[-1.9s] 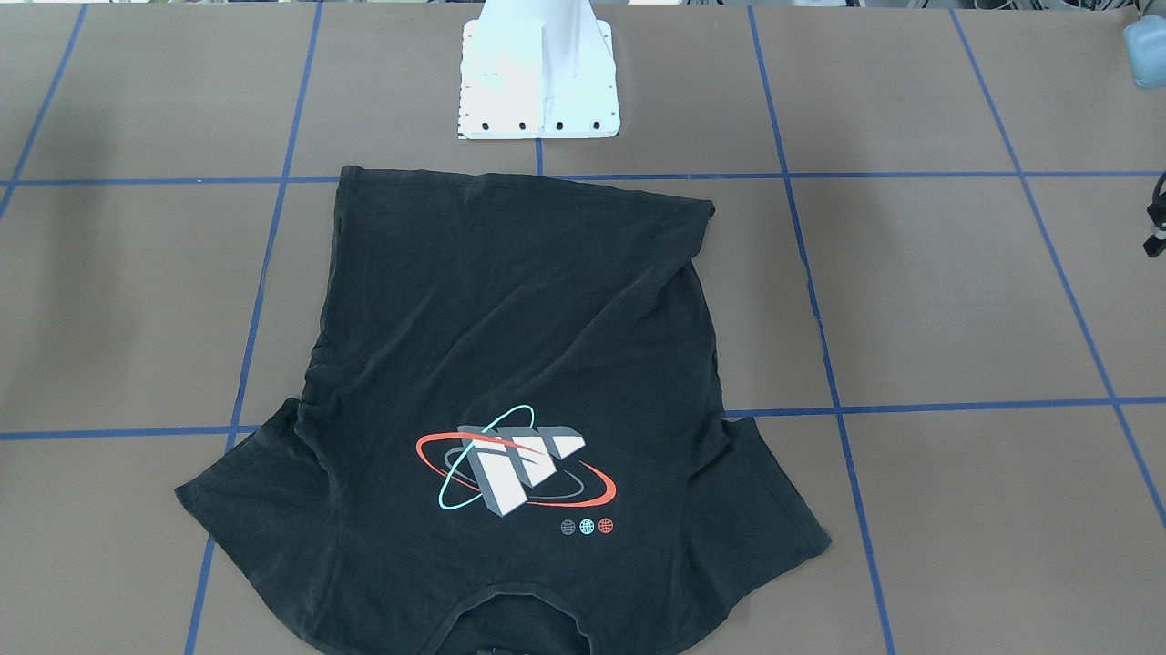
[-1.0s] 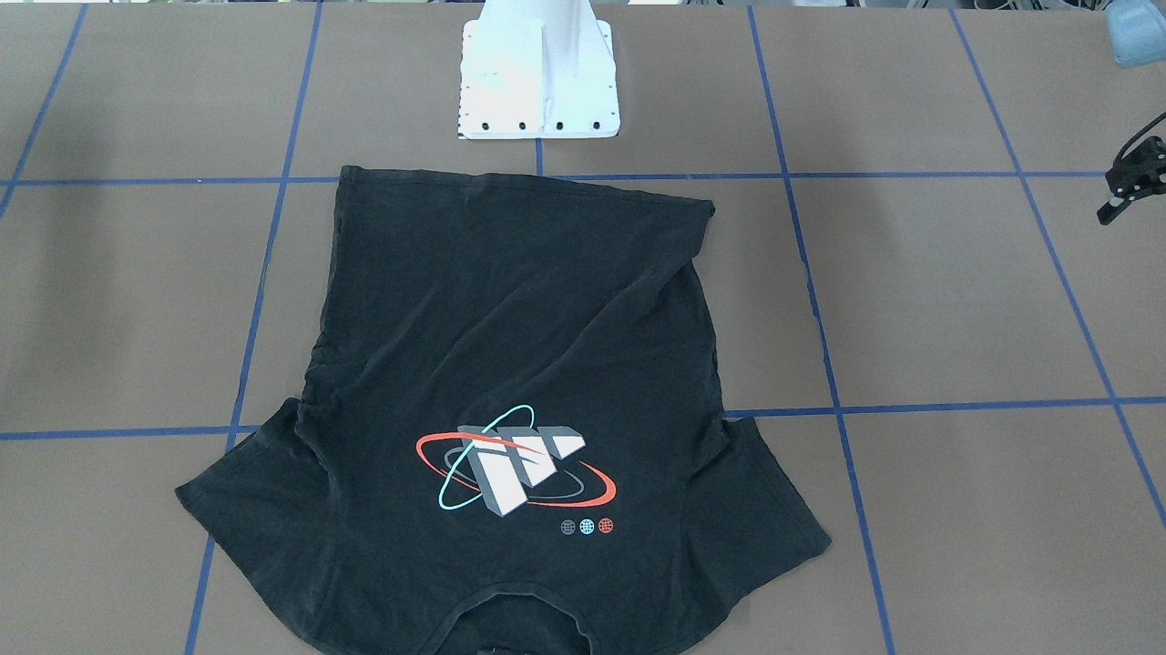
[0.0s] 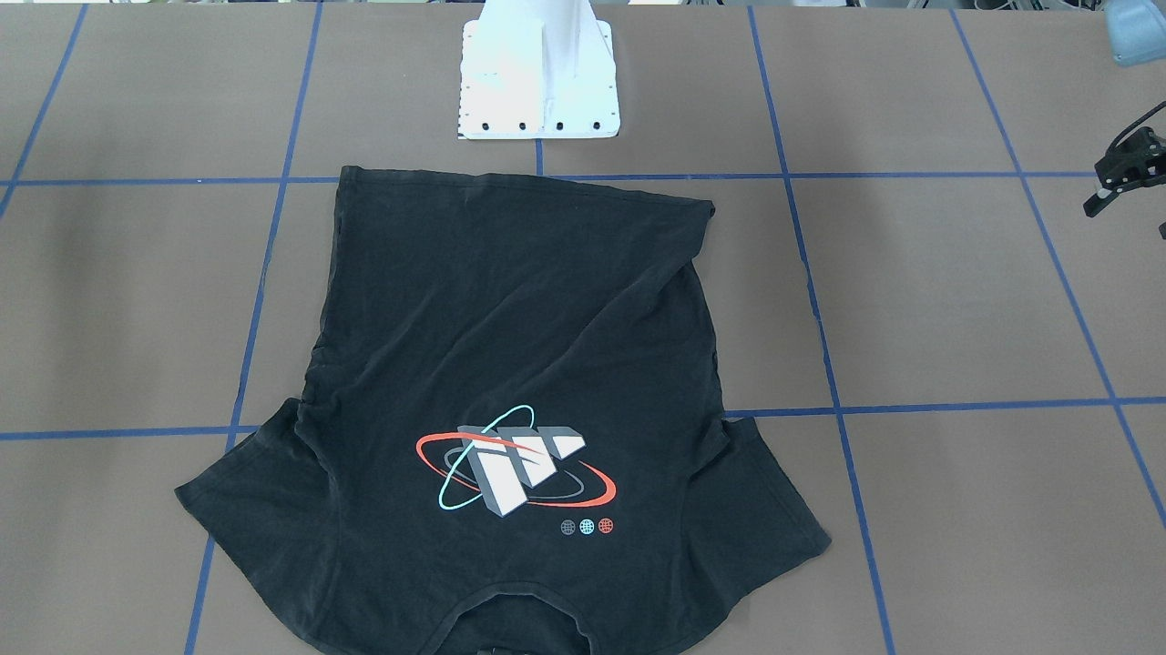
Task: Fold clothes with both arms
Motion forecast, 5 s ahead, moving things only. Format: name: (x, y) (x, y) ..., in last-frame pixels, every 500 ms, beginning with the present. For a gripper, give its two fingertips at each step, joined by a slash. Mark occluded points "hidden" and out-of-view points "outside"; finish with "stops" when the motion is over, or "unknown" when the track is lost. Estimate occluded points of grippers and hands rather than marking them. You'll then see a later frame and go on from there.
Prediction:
robot's left gripper: (1159, 237)/(1089, 215) (1159, 237)/(1088, 214) (1160, 240)/(1089, 219) (1161, 240)/(1089, 220) (1160, 239)/(1088, 218) (1160, 238)/(1088, 217) (1161, 238)/(1089, 217) (1160, 238)/(1088, 217) (1161, 238)/(1088, 217) (1160, 239)/(1088, 217) (1110, 279)/(1038, 254)
robot's right gripper: outside (81, 363)/(4, 378) (200, 465)/(128, 475) (204, 491)/(142, 498) (214, 484)/(156, 490) (211, 481)/(167, 485) (195, 487)/(194, 487) (218, 467)/(217, 467) (358, 435)/(358, 435) (433, 455)/(432, 455) (463, 448)/(436, 449)

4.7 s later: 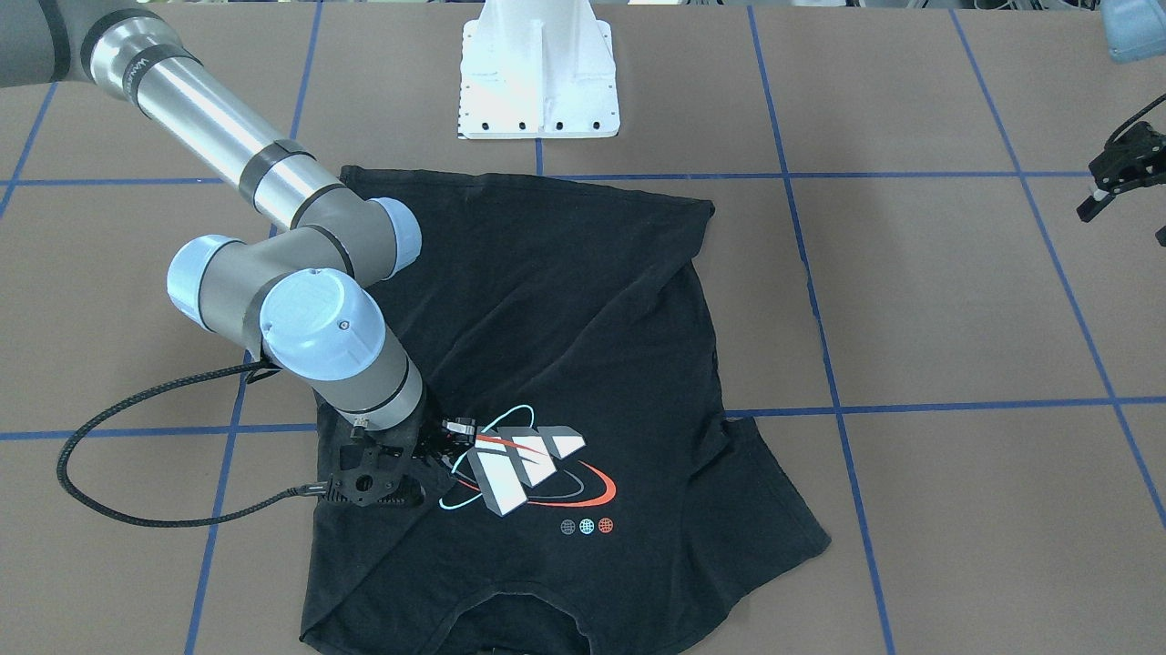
robot's left gripper: (1158, 244)/(1084, 220) (1058, 319)/(987, 293) (941, 444)/(874, 418) (861, 519)/(802, 496) (848, 543)/(801, 525) (835, 555)/(803, 543) (821, 553)/(817, 552) (770, 532)/(770, 532) (660, 494)/(659, 494) (641, 536)/(640, 536) (635, 549)/(632, 549)
robot's right gripper: (441, 455)/(438, 455) (472, 438)/(425, 440) (421, 368)/(352, 376) (388, 333)/(321, 342) (369, 333)/(302, 342) (361, 334)/(293, 341) (359, 335)/(292, 342) (355, 337)/(287, 344) (350, 342)/(282, 348) stops

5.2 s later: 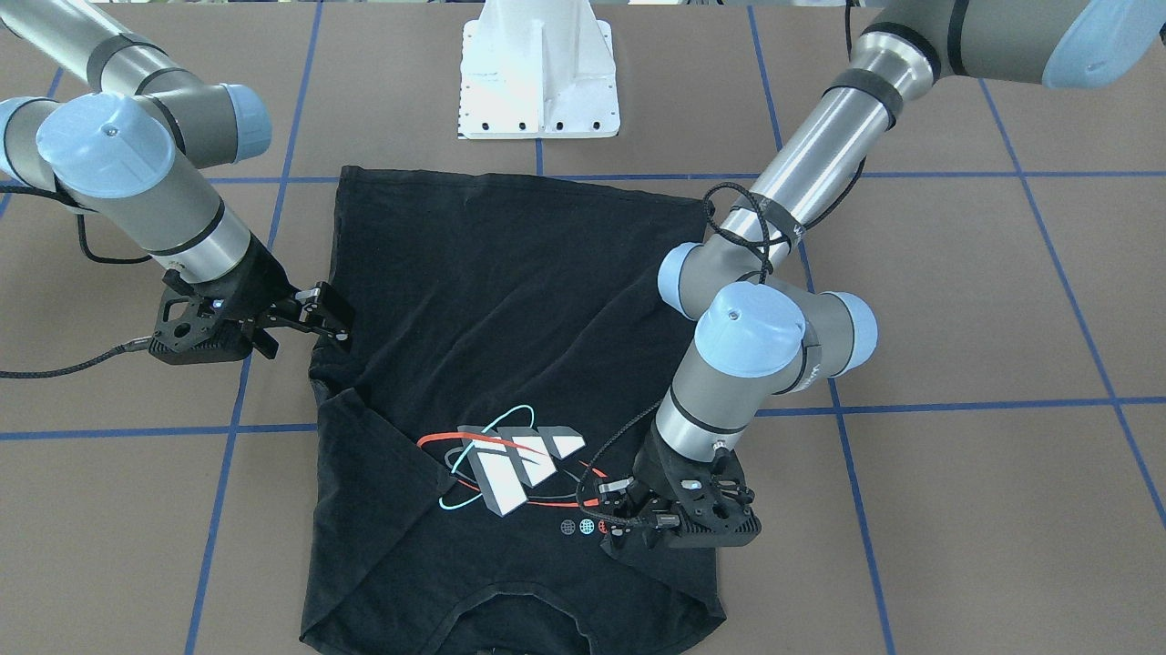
robot's left gripper: (633, 545)/(612, 545) (643, 480)/(579, 471) (670, 424)/(610, 408) (670, 389)/(614, 372) (674, 392)/(617, 376) (680, 394)/(623, 379) (686, 398)/(629, 383) (691, 397)/(634, 383) (697, 400)/(641, 386) (706, 397)/(651, 384) (748, 328)/(699, 314)
robot's right gripper: (348, 345)/(280, 350) (348, 302)/(292, 289) (335, 217)/(290, 196) (359, 190)/(317, 169) (365, 175)/(324, 157) (364, 175)/(325, 157) (366, 172)/(330, 156) (356, 173)/(338, 165) (350, 168)/(350, 168) (349, 163)/(349, 163) (326, 148)/(326, 148)

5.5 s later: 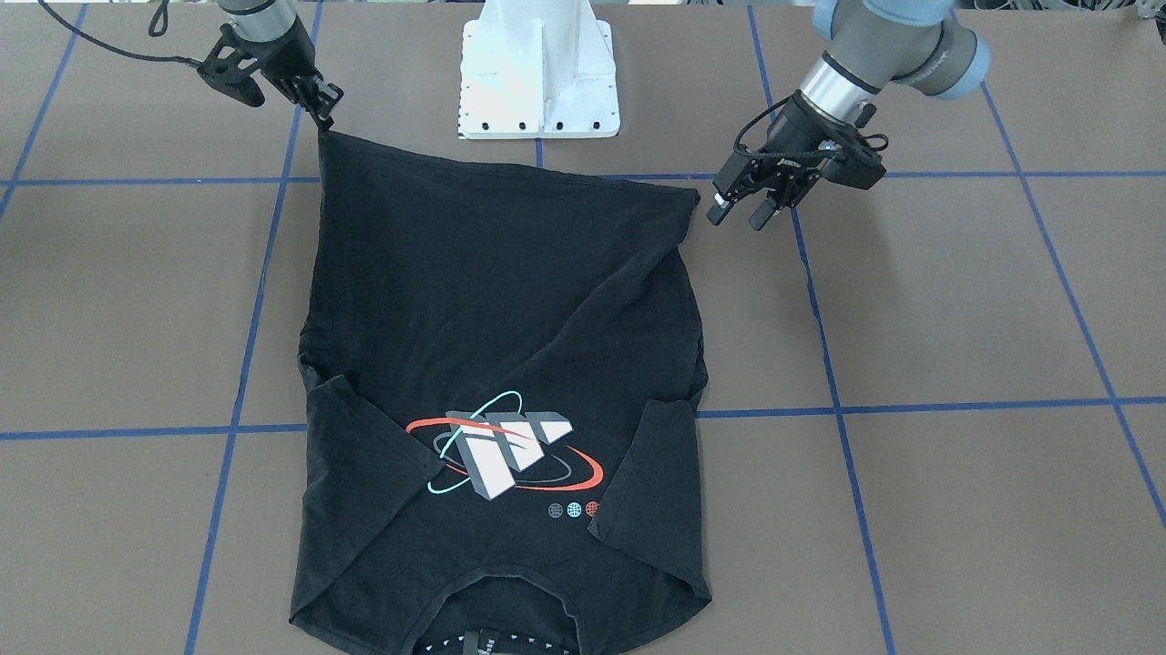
black printed T-shirt: (497, 406) (497, 406) (497, 406) (497, 406) (497, 405) (497, 404) (499, 391) (501, 377) (500, 379) (499, 391) (500, 415)
robot's left gripper: (749, 232)/(709, 225) (725, 194)/(690, 192) (706, 188)/(673, 187) (697, 192)/(667, 193) (688, 194)/(676, 194) (679, 186)/(678, 186) (660, 134)/(659, 134) (653, 107)/(652, 107) (672, 142)/(672, 142) (683, 224)/(682, 224) (706, 311)/(706, 311)
robot's right gripper: (326, 129)/(326, 129) (325, 127)/(325, 127) (326, 127)/(326, 127) (326, 126)/(326, 126) (326, 126)/(326, 126) (327, 124)/(327, 124) (318, 110)/(318, 110) (292, 107)/(292, 107) (269, 124)/(269, 124) (250, 176)/(250, 176) (210, 290)/(210, 290)

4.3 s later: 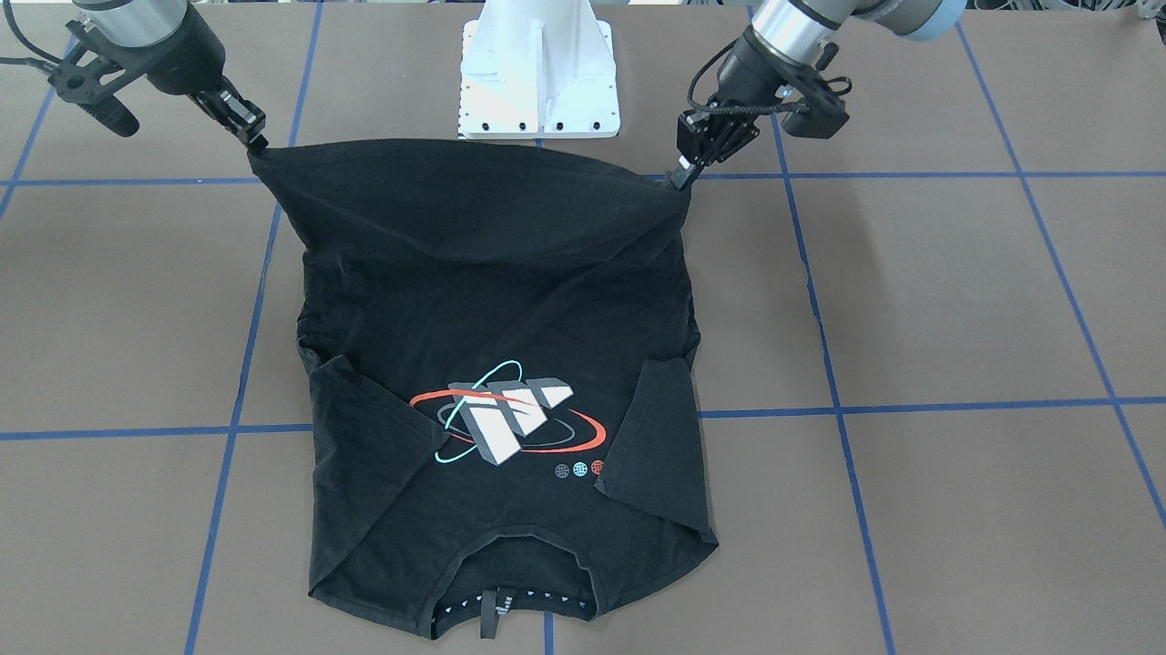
black printed T-shirt: (499, 380) (500, 404) (500, 428) (501, 452) (508, 459) (515, 466) (522, 473) (523, 473) (523, 473) (522, 473) (497, 416)
robot's left gripper: (675, 184)/(675, 184) (705, 275)/(704, 275) (709, 358)/(707, 358) (738, 430)/(737, 430) (757, 485)/(756, 486) (803, 502)/(769, 515) (803, 503)/(767, 516) (805, 500)/(770, 513) (806, 500)/(771, 513) (806, 500)/(771, 513) (799, 492)/(764, 504)
robot's right gripper: (264, 147)/(264, 147) (225, 238)/(225, 238) (218, 360)/(218, 360) (231, 470)/(231, 470) (252, 503)/(251, 503) (286, 525)/(252, 497) (309, 415)/(276, 387) (343, 357)/(309, 333) (345, 352)/(314, 332) (334, 342)/(333, 341) (319, 283)/(318, 283)

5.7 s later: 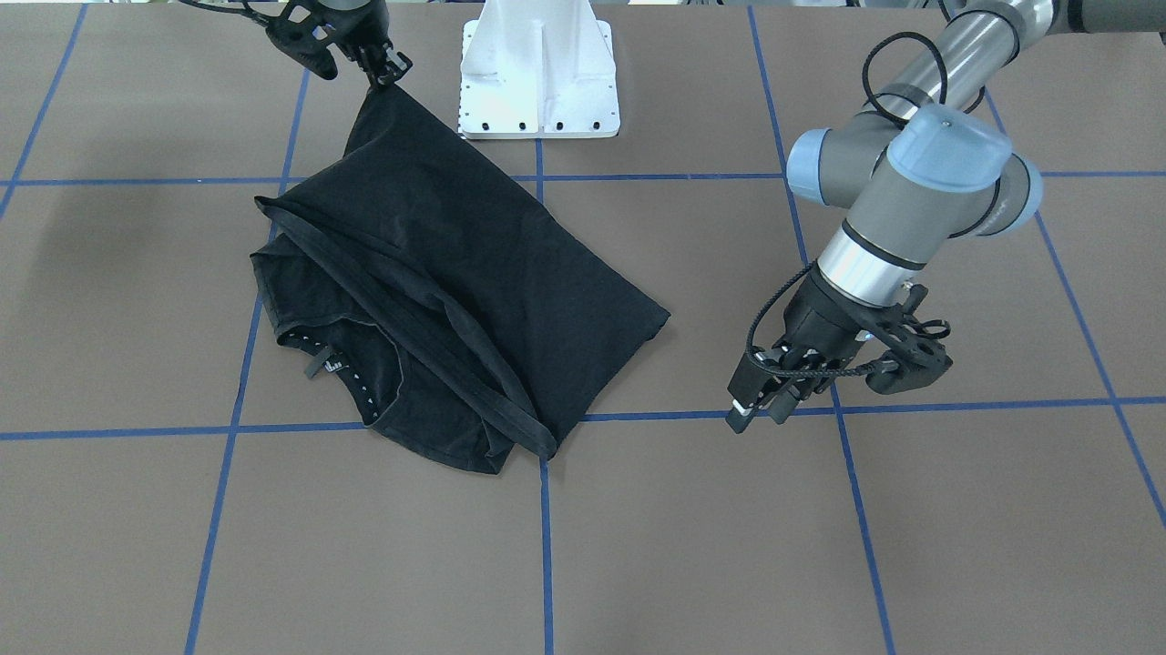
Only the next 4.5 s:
black printed T-shirt: (446, 295) (447, 296) (448, 297) (448, 297) (448, 297) (459, 308) (494, 345) (519, 374) (528, 392) (536, 409)
robot's left gripper: (771, 426)/(734, 434) (698, 339)/(654, 346) (686, 309)/(647, 315) (668, 304)/(636, 309) (670, 314)/(643, 319) (660, 322)/(659, 322) (690, 371)/(689, 371) (695, 529)/(694, 530) (677, 589)/(674, 589) (732, 523)/(667, 527)
robot's right gripper: (379, 91)/(377, 90) (401, 76)/(365, 54) (378, 108)/(327, 80) (378, 146)/(327, 116) (375, 152)/(324, 121) (372, 153)/(322, 121) (371, 154)/(321, 122) (372, 153)/(323, 121) (376, 160)/(325, 129) (446, 195)/(391, 168)

